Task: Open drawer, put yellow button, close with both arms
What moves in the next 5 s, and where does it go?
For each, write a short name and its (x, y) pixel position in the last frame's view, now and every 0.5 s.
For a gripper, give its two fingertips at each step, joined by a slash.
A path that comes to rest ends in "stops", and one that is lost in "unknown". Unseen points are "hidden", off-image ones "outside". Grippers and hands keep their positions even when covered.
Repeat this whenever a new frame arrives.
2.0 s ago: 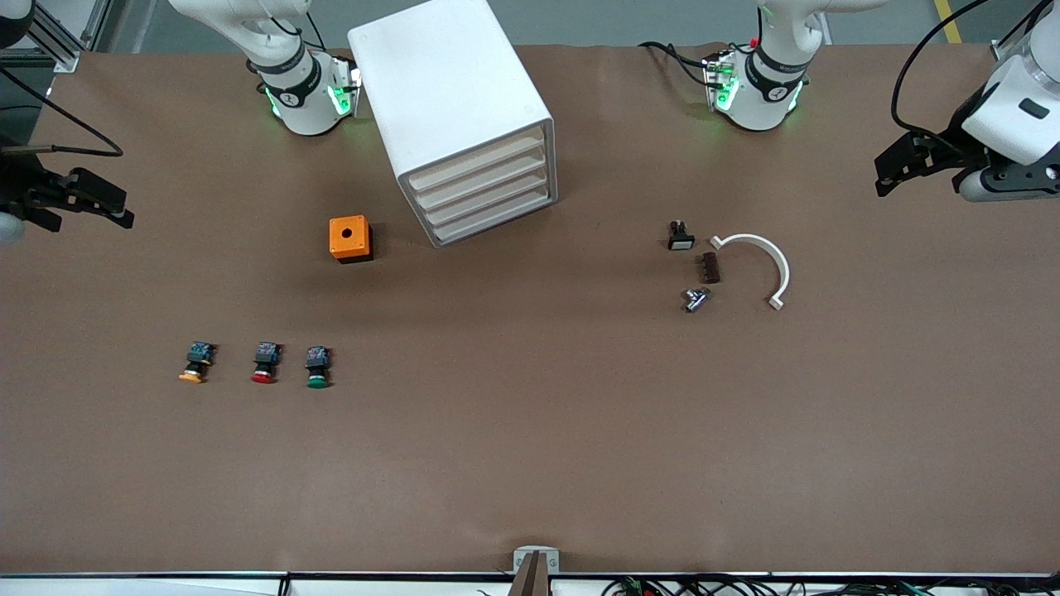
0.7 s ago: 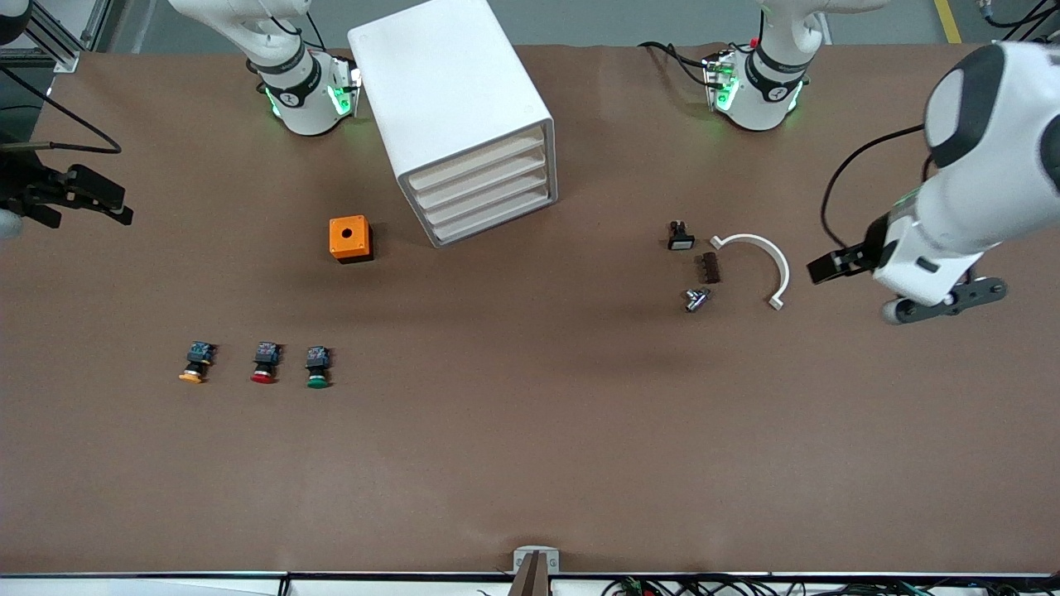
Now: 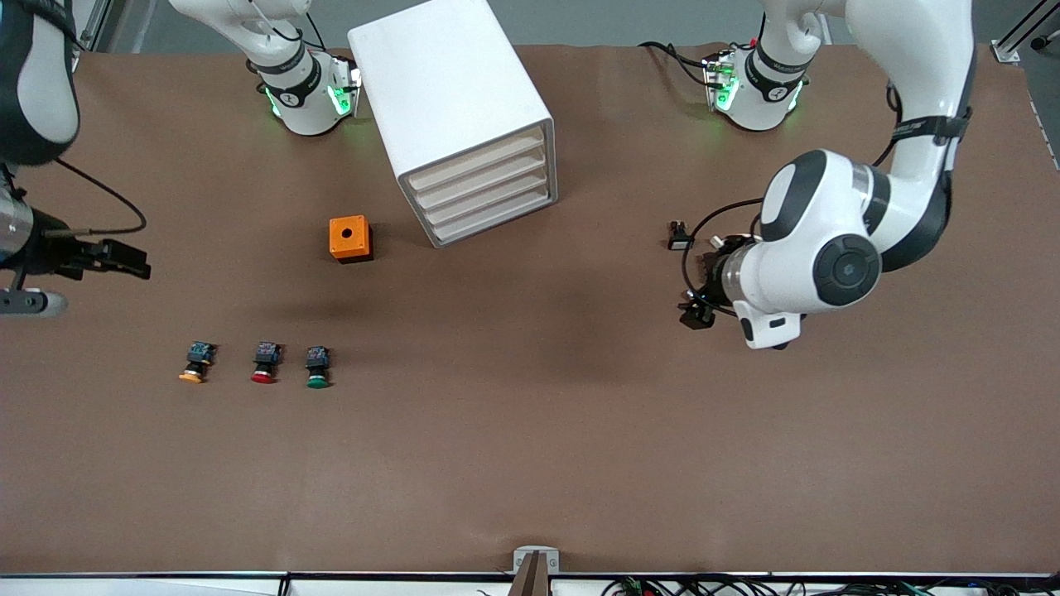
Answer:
yellow push button: (197, 363) (197, 363) (197, 363) (197, 363) (200, 361) (235, 341) (270, 321) (318, 302) (395, 275) (454, 246) (481, 226)
white drawer: (455, 108) (455, 108) (455, 108) (455, 108) (456, 110) (466, 133) (477, 156) (487, 180) stops
robot's left gripper: (685, 307)/(710, 262) (616, 286)/(622, 239) (550, 249)/(543, 215) (504, 201)/(495, 174) (486, 174)/(480, 153) (481, 164)/(478, 155) (484, 176)/(482, 170) (514, 236)/(513, 230) (535, 275)/(528, 243) (613, 337)/(605, 293) (659, 353)/(656, 303)
robot's right gripper: (84, 273)/(146, 272) (81, 317)/(134, 322) (150, 343)/(195, 348) (172, 353)/(215, 357) (195, 354)/(215, 356) (201, 335)/(219, 338) (236, 301)/(254, 311) (330, 281)/(347, 296) (413, 258)/(425, 276) (463, 232)/(474, 251) (495, 213)/(504, 232)

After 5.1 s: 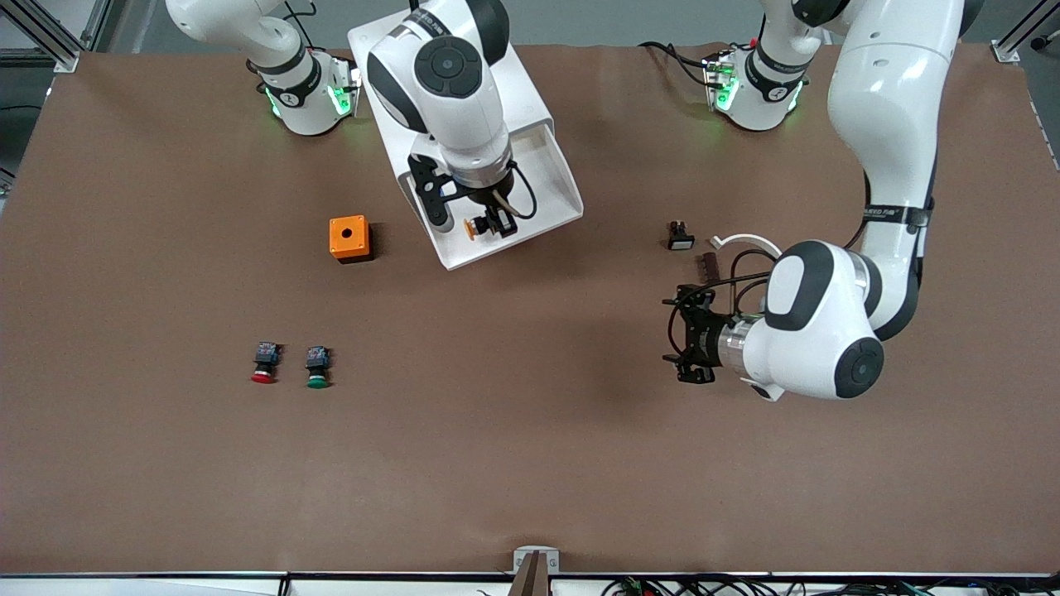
yellow push button: (485, 223) (503, 217) (503, 217) (502, 215) (493, 196) (480, 167) hidden (477, 157) stops
white drawer: (490, 185) (490, 185) (490, 185) (488, 182) (476, 156) (459, 115) stops
robot's left gripper: (666, 354)/(666, 303) (663, 345)/(685, 298) (622, 331)/(660, 298) (532, 286)/(576, 265) (490, 234)/(533, 216) (471, 198)/(512, 179) (468, 196)/(509, 175) (528, 272)/(568, 246) (665, 346)/(707, 313) (783, 327)/(832, 296) (863, 259)/(927, 239)
robot's right gripper: (498, 211)/(507, 230) (510, 193)/(523, 220) (472, 207)/(507, 242) (330, 266)/(382, 282) (194, 266)/(252, 267) (108, 245)/(168, 245) (80, 247)/(141, 247) (62, 236)/(124, 238) (79, 232)/(144, 230) (68, 225)/(134, 223) (62, 223)/(127, 223)

